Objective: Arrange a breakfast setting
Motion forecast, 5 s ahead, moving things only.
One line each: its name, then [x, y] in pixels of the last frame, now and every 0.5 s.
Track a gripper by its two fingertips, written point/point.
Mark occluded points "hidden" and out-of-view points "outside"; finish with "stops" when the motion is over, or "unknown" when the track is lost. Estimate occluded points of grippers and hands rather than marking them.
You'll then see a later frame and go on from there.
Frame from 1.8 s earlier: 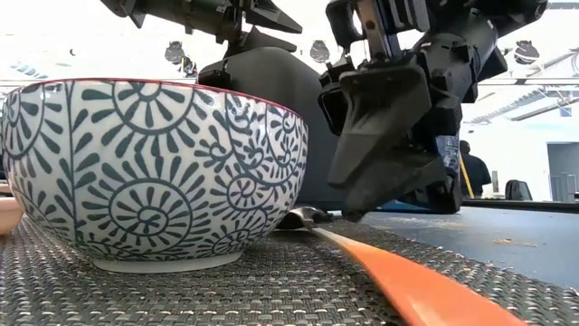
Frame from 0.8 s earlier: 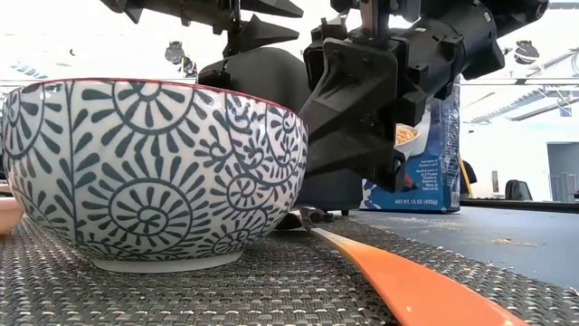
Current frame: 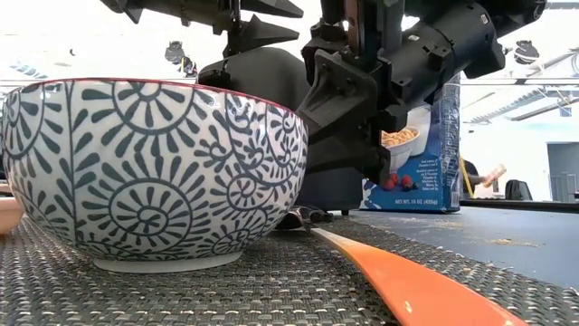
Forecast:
metal spoon with orange handle: [398, 274] [398, 274] [452, 247] [448, 235] [448, 235] [448, 235] [448, 236] [450, 237] [454, 238] [459, 238] [462, 236]
robot's right gripper: [281, 141]/[288, 160] [280, 180]/[288, 194] [315, 194]/[318, 205] [357, 111]/[358, 128] [395, 43]/[393, 84] [409, 55]/[406, 115] [405, 153]/[403, 195] [387, 176]/[389, 212] [375, 189]/[383, 215] [371, 197]/[377, 211] [355, 198]/[359, 204]

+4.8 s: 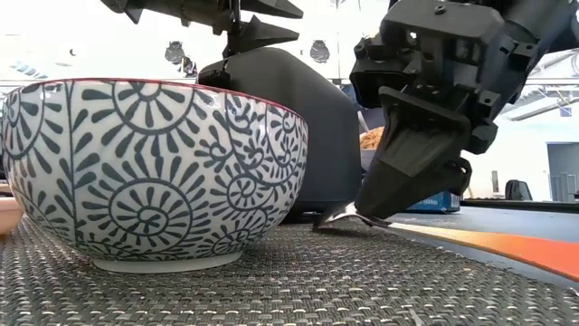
metal spoon with orange handle: [461, 238] [464, 232] [460, 227] [439, 229] [441, 230] [441, 231] [441, 231] [450, 230] hidden hidden hidden
robot's left gripper: [298, 34]/[301, 15] [298, 34]/[301, 15] [298, 34]/[301, 15] [298, 34]/[301, 15] [298, 34]/[301, 15] [298, 34]/[301, 15] [298, 34]/[301, 15] [298, 34]/[301, 15] [298, 33]/[301, 14] [301, 10]/outside outside
robot's right gripper: [362, 198]/[367, 207] [347, 192]/[347, 193] [369, 180]/[369, 180] [394, 164]/[394, 165] [396, 153]/[401, 177] [367, 191]/[376, 218] [364, 225]/[373, 240] [367, 232]/[368, 234] [388, 151]/[388, 152] outside outside

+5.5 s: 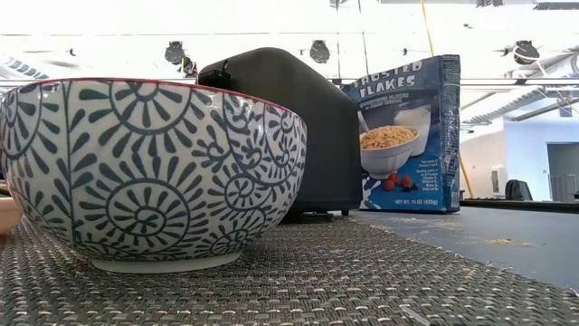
robot's left gripper: outside outside outside outside outside outside outside outside outside outside [340, 23]/[340, 23]
robot's right gripper: outside outside outside outside outside outside outside outside outside outside/[415, 2] [435, 9]/[425, 63]

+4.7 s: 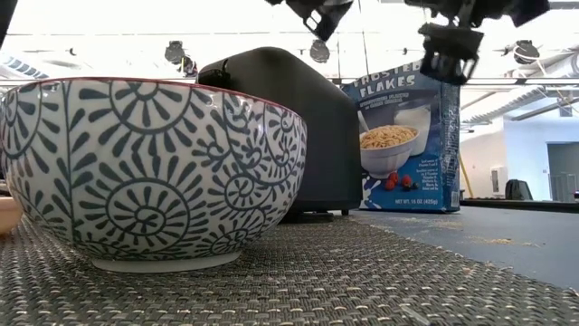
metal spoon with orange handle: hidden hidden [470, 78] [477, 165] [469, 221] [461, 233] [459, 228] [449, 247] [443, 256] stops
robot's left gripper: outside [340, 57]/[340, 57] [341, 97]/[341, 97] [327, 116]/[326, 115] [328, 123]/[325, 122] [320, 150]/[316, 150] [323, 157]/[319, 157] [333, 153]/[327, 153] [371, 127]/[360, 126] outside outside
robot's right gripper: outside/[426, 22] [434, 21]/[426, 72] [425, 49]/[418, 96] [417, 71]/[410, 118] [417, 72]/[410, 119] [417, 72]/[410, 119] [417, 72]/[410, 119] [417, 72]/[410, 119] [418, 72]/[411, 119] outside/[409, 35] outside

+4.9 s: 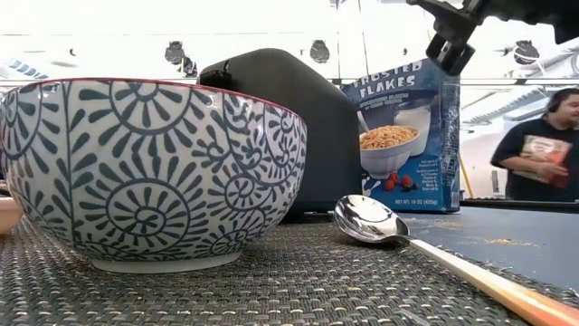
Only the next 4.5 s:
robot's left gripper: outside [135, 18]/[129, 9] [129, 51]/[123, 44] [135, 56]/[131, 53] [146, 75]/[145, 74] [147, 84]/[146, 82] stops
robot's right gripper: outside outside/[429, 4] outside outside outside/[447, 23] [493, 4]/[470, 30] [496, 47]/[472, 67] [465, 74]/[449, 87] [460, 84]/[446, 96] [460, 85]/[446, 97]

